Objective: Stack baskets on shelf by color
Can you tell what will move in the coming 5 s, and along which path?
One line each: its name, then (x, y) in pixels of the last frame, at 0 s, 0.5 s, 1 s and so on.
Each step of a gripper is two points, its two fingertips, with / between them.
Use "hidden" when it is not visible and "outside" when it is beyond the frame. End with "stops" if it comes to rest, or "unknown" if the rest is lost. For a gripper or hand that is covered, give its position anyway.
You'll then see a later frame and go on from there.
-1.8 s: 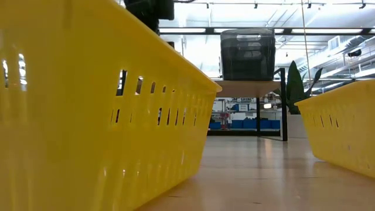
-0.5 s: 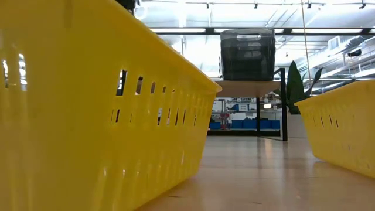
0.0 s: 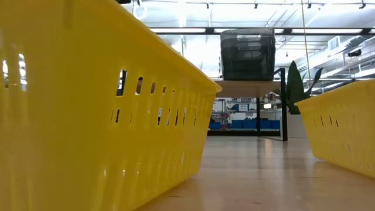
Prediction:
yellow slotted basket: (91, 108) (91, 108) (91, 108) (91, 108) (91, 108) (91, 108) (92, 108) (94, 108) (96, 108) (111, 108) (134, 107)
robot's left gripper: (107, 8)/(103, 2) (91, 24)/(91, 24) (54, 86)/(54, 85) (60, 100)/(58, 98) (71, 106)/(69, 106) (58, 95)/(58, 93) (27, 77)/(20, 70) (33, 102)/(18, 100) (28, 120)/(9, 121) (35, 111)/(34, 111) (105, 41)/(106, 41)

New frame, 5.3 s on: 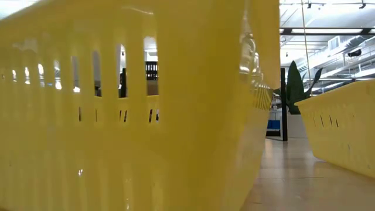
black slotted basket: hidden (158, 26) (152, 49) (150, 60) (149, 67) stops
robot's left gripper: (141, 24)/(142, 23) (157, 41)/(157, 41) (145, 51)/(145, 51) (143, 55)/(144, 54) (142, 60)/(147, 58) (140, 40)/(146, 36) (119, 27)/(120, 24) (74, 59)/(75, 58) (47, 93)/(52, 92) (67, 103)/(69, 103) (65, 104)/(66, 104)

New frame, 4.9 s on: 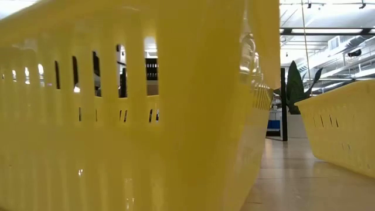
black slotted basket: hidden hidden hidden hidden (79, 76) hidden hidden hidden hidden (149, 59) (148, 65)
robot's left gripper: (65, 104)/(66, 104) (52, 113)/(52, 115) (51, 116)/(52, 118) (45, 121)/(46, 121) (56, 75)/(56, 74) outside outside (153, 34)/(153, 33) (150, 45)/(150, 45) (145, 46)/(145, 44) (154, 35)/(154, 31)

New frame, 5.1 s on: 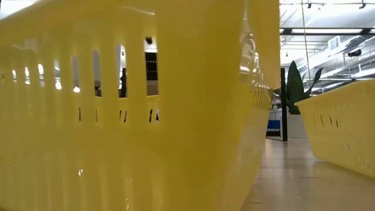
robot's left gripper: (151, 40)/(151, 37) (138, 59)/(136, 58) (140, 46)/(139, 44) (99, 1)/outside outside outside outside outside outside outside (207, 15)/(207, 15)

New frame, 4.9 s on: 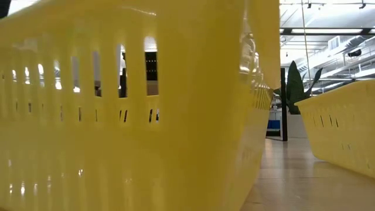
yellow slotted basket: (134, 107) (134, 107) (134, 107) (134, 107) (134, 107) (134, 107) (134, 107) (136, 99) (146, 61) (157, 22) (172, 12)
robot's left gripper: (205, 6)/(205, 6) (198, 53)/(198, 53) (195, 57)/(195, 56) (203, 42)/(207, 36) outside outside outside (25, 30)/outside (36, 109)/outside (80, 21)/(79, 20) (147, 11)/(146, 11)

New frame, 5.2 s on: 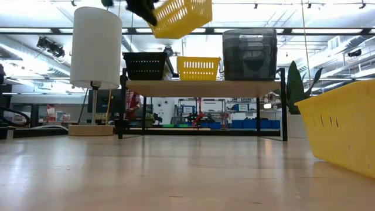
yellow slotted basket: (179, 15) (188, 42) (192, 51) (196, 59) (198, 64) (198, 64) (198, 64) stops
robot's left gripper: (157, 21)/(157, 21) (167, 43)/(166, 44) (173, 52)/(173, 52) (176, 52)/(173, 54) (185, 44)/(180, 48) (203, 9)/(202, 6) (204, 42)/(203, 41) (192, 61)/(193, 61) (221, 32)/(222, 29) (205, 1)/(205, 0) outside

